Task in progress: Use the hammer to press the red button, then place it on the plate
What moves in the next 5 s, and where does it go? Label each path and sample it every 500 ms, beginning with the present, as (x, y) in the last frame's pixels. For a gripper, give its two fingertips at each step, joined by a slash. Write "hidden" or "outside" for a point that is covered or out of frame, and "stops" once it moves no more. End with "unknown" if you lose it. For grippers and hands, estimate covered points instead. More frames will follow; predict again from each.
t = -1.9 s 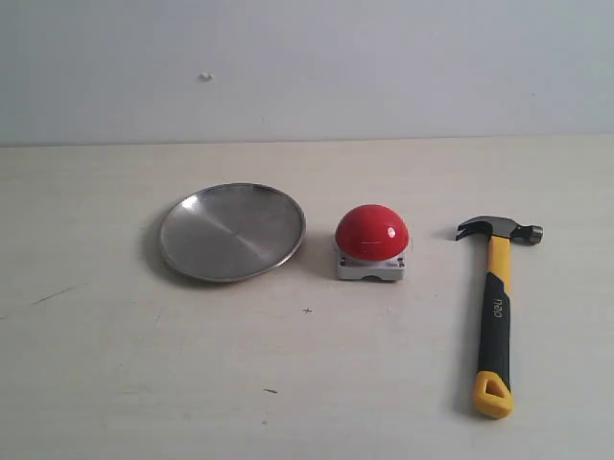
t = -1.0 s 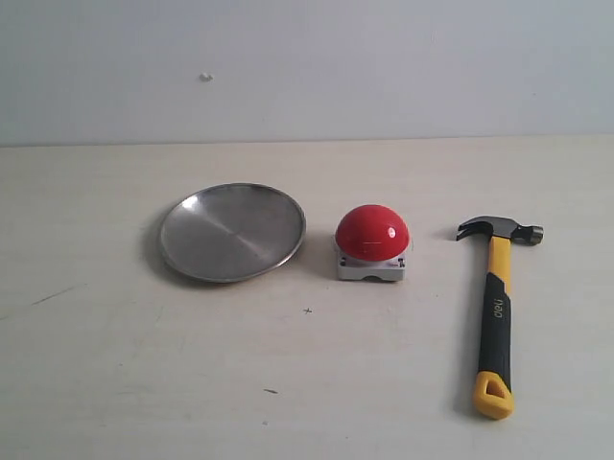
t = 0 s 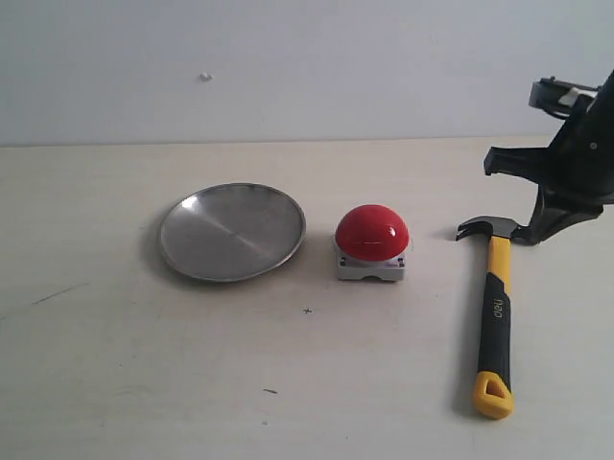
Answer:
black and yellow claw hammer: (496, 310) (496, 310) (496, 310) (496, 310) (496, 310) (496, 310) (519, 284) (547, 251) (595, 212) (612, 197) (610, 187)
robot's right gripper: (530, 236)/(531, 236) (478, 248)/(533, 264) (478, 254)/(531, 273) (464, 253)/(515, 264) (474, 257)/(525, 267) (472, 260)/(514, 270) (476, 257)/(501, 261) (495, 182)/(522, 186) (565, 129)/(600, 132) (609, 119)/outside (579, 88)/(612, 93)

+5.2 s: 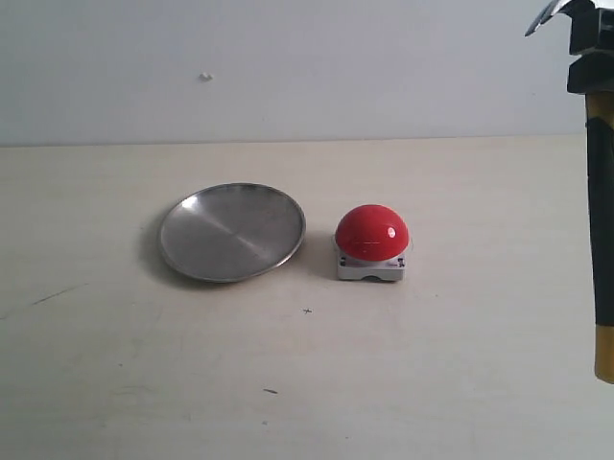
black and yellow claw hammer: (606, 182) (604, 177) (604, 178) (603, 180) (602, 181) (590, 183) (515, 153) (381, 137) (322, 165) (312, 181) (309, 185)
robot's left gripper: outside (413, 181)/(449, 201) (587, 220)/outside outside outside outside (504, 187)/(532, 190) (359, 160)/(385, 167) (298, 193)/(321, 208) (290, 213)/(313, 230) (285, 226)/(307, 243)
robot's right gripper: (571, 75)/(605, 81) (567, 71)/(601, 76) (567, 72)/(601, 77) (567, 76)/(601, 80) (566, 79)/(600, 83) (556, 90)/(606, 96) (581, 74)/outside outside outside outside outside

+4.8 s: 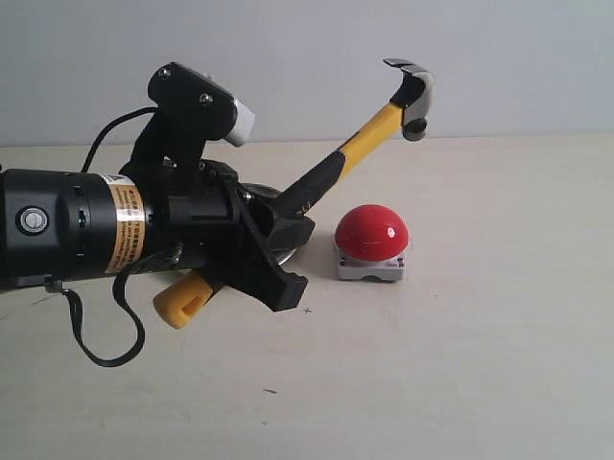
black and yellow claw hammer: (311, 187) (307, 182) (302, 178) (298, 173) (279, 224) (178, 94) (51, 118) (73, 163) (92, 201) (111, 185) (164, 189)
robot's left gripper: (290, 213)/(313, 230) (282, 230)/(303, 247) (275, 233)/(297, 247) (287, 202)/(309, 213) (283, 287)/(304, 297) (139, 88)/(168, 91) (63, 131)/(85, 119) (78, 193)/(89, 177) (104, 226)/(113, 210) (108, 217)/(117, 202) (200, 202)/(211, 191)

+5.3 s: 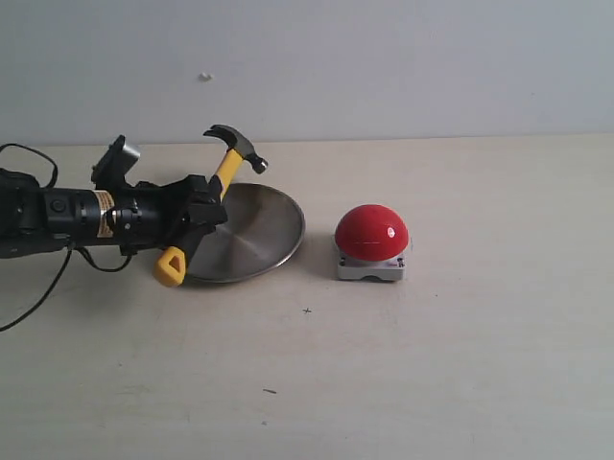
black and yellow claw hammer: (208, 200) (218, 218) (224, 229) stops
robot's left gripper: (216, 223)/(229, 213) (224, 240)/(236, 232) (215, 238)/(240, 223) (141, 174)/(142, 173) outside outside stops

